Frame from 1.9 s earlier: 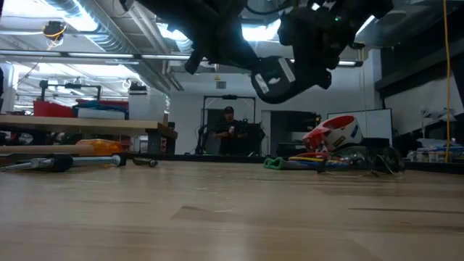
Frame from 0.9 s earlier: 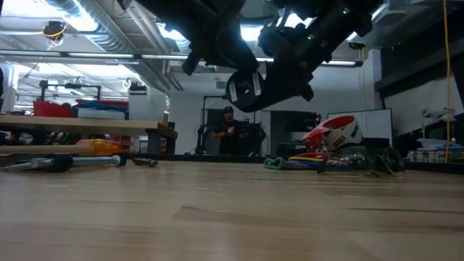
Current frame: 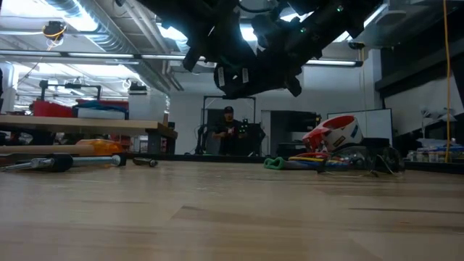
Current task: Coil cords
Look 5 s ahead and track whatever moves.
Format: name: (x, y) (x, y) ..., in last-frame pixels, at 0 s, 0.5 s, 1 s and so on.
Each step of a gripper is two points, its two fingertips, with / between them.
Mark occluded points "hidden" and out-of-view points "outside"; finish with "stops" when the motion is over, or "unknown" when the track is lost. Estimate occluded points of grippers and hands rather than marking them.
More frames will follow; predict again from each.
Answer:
black spool with white labels: (233, 77) (233, 76) (231, 71) (231, 57) (243, 43) (254, 29) (261, 15) (265, 2) (270, 6) (268, 41) (257, 52)
green cord: (233, 73) (233, 73) (232, 69) (233, 58) (239, 49) (244, 41) (248, 30) (280, 6) (284, 13) (276, 55) (257, 62)
robot's left gripper: (257, 63)/(258, 62) (252, 69)/(257, 65) (249, 68)/(249, 68) (260, 50)/(260, 50) (251, 58)/(251, 58) (250, 48)/(250, 48) (251, 46)/(252, 46) (247, 55)/(247, 54) (235, 69)/(238, 64) (217, 103)/(223, 101) (238, 87)/(245, 82)
robot's right gripper: (242, 94)/(242, 94) (241, 93)/(241, 93) (242, 93)/(242, 93) (231, 78)/(231, 79) (231, 64)/(231, 64) (245, 47)/(245, 47) (261, 35)/(261, 36) (277, 14)/(277, 14) (280, 26)/(279, 27) (275, 64)/(275, 64) (259, 68)/(259, 68)

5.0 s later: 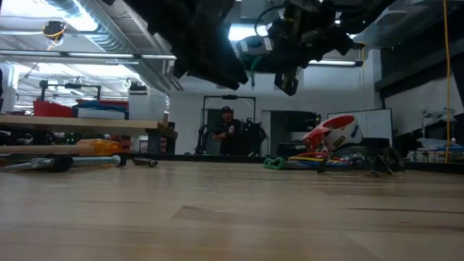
black spool with white labels: (257, 52) (254, 46) (252, 43) (253, 38) (259, 37) (267, 39) (271, 36) (273, 34) (273, 31) (274, 25) (273, 23)
green cord: (257, 62) (254, 56) (251, 53) (251, 49) (255, 47) (262, 49) (265, 46) (266, 43) (266, 40) (267, 32) (266, 30)
robot's left gripper: (238, 87)/(245, 82) (236, 89)/(244, 83) (244, 71)/(253, 66) (245, 69)/(250, 67) (246, 68)/(246, 67) (247, 65)/(247, 65) (248, 57)/(248, 57) (248, 46)/(248, 46) (249, 44)/(251, 42) (253, 37)/(257, 33) (256, 34)/(256, 33)
robot's right gripper: (259, 68)/(259, 68) (254, 61)/(254, 62) (253, 60)/(253, 61) (253, 58)/(253, 58) (258, 50)/(258, 50) (274, 56)/(274, 57) (278, 60)/(278, 60) (277, 62)/(277, 62) (274, 57)/(274, 57) (276, 53)/(276, 53) (276, 52)/(275, 52)

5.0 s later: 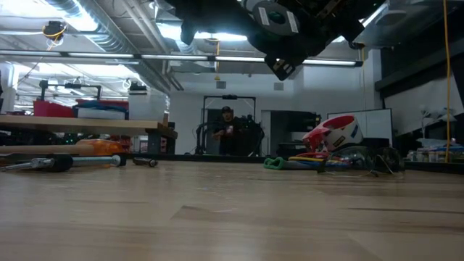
black spool with white labels: (273, 23) (274, 23) (273, 19) (269, 17) (276, 11) (275, 13) (273, 15) (267, 26) (258, 48) (260, 53) (240, 30)
green cord: (266, 30) (267, 30) (267, 24) (265, 18) (261, 15) (260, 17) (258, 19) (258, 29) (264, 52) (313, 61) (283, 52)
robot's left gripper: (256, 34)/(256, 33) (254, 37)/(254, 37) (256, 33)/(256, 33) (250, 42)/(253, 38) (242, 55)/(246, 49) (239, 58)/(242, 54) (242, 57)/(244, 54) (192, 82)/(192, 82) (133, 111)/(133, 111) (203, 75)/(203, 75) (217, 93)/(224, 84)
robot's right gripper: (276, 52)/(275, 52) (277, 51)/(274, 56) (269, 45)/(268, 46) (269, 44)/(269, 44) (272, 39)/(272, 39) (273, 41)/(272, 41) (272, 45)/(272, 46) (266, 55)/(265, 55) (262, 75)/(261, 76) (261, 78)/(261, 78) (239, 55)/(239, 55)

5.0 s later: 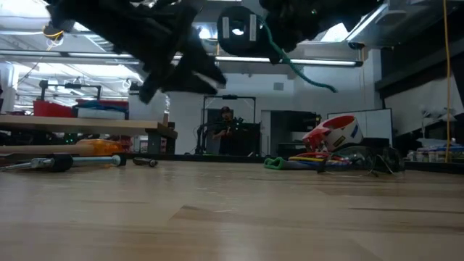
black spool with white labels: (240, 30) (228, 9) (230, 2) hidden hidden hidden (240, 25) (253, 63) (253, 76) (229, 73) (221, 63)
green cord: (283, 52) (249, 38) (246, 29) (246, 26) (244, 19) (242, 21) (238, 46) (237, 76) (242, 73) (228, 66) (224, 56)
robot's left gripper: (217, 93)/(224, 84) (236, 56)/(242, 46) (244, 55)/(249, 48) (251, 42)/(256, 35) (254, 40)/(258, 33) (257, 37)/(257, 37) (231, 99)/(231, 99) (214, 113)/(214, 113) (235, 58)/(235, 58) (247, 37)/(247, 37) (247, 56)/(247, 56)
robot's right gripper: (239, 55)/(239, 55) (228, 32)/(228, 32) (226, 17)/(226, 18) (226, 14)/(226, 15) (226, 8)/(226, 8) (225, 7)/(226, 8) (231, 42)/(231, 42) (265, 91)/(265, 92) (267, 102)/(267, 102) (234, 95)/(234, 95) (220, 79)/(221, 80)

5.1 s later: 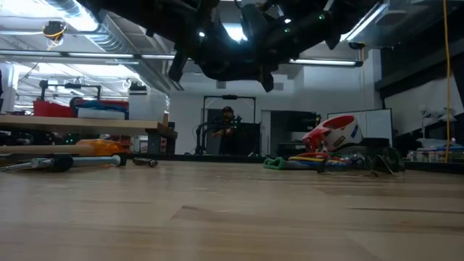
black spool with white labels: (221, 60) (223, 58) (242, 46) (255, 41) (243, 59) (221, 44) (220, 44) (221, 43) (221, 43) (220, 43) (220, 51)
green cord: (224, 54) (225, 53) (248, 35) (265, 24) (254, 44) (226, 33) (225, 33) (225, 33) (224, 35) (223, 37) (223, 45)
robot's left gripper: (245, 58)/(245, 58) (242, 66)/(242, 66) (230, 79)/(230, 79) (227, 73)/(227, 73) outside (253, 21)/(261, 3) (250, 34)/(257, 20) (249, 29)/(256, 15) (250, 16)/(256, 2) (251, 13)/(251, 13) (247, 34)/(248, 34)
robot's right gripper: (219, 76)/(219, 76) (217, 71)/(217, 72) (247, 81)/(247, 82) (260, 59)/(260, 60) (243, 79)/(243, 80) (216, 61)/(216, 62) (215, 60)/(215, 61) (216, 61)/(216, 61) (216, 61)/(216, 61) (214, 60)/(215, 60) (219, 73)/(219, 73)

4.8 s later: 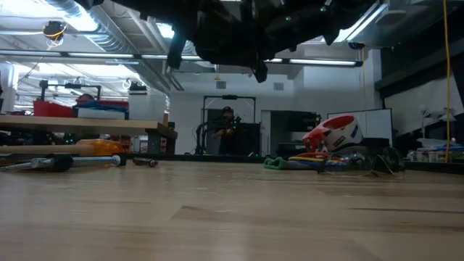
black spool with white labels: (220, 44) (220, 62) (222, 67) (223, 66) (228, 51) (234, 33) (244, 24) (255, 19) (266, 13) stops
green cord: (223, 38) (223, 56) (224, 62) (225, 63) (228, 58) (231, 52) (238, 42) (246, 32) (254, 22) (257, 21) (259, 21)
robot's left gripper: (247, 32)/(247, 32) (247, 43)/(247, 43) (248, 51)/(248, 51) (254, 55)/(254, 55) (256, 67)/(256, 67) (237, 79)/(237, 79) (235, 54)/(235, 54) (242, 29)/(242, 29) (243, 36)/(248, 27) (247, 37)/(251, 31) (249, 32)/(249, 32)
robot's right gripper: (213, 59)/(213, 60) (225, 82)/(225, 83) (230, 87)/(230, 87) (225, 84)/(225, 84) (226, 82)/(226, 82) (235, 62)/(235, 63) (263, 52)/(263, 53) (272, 41)/(272, 42) stops

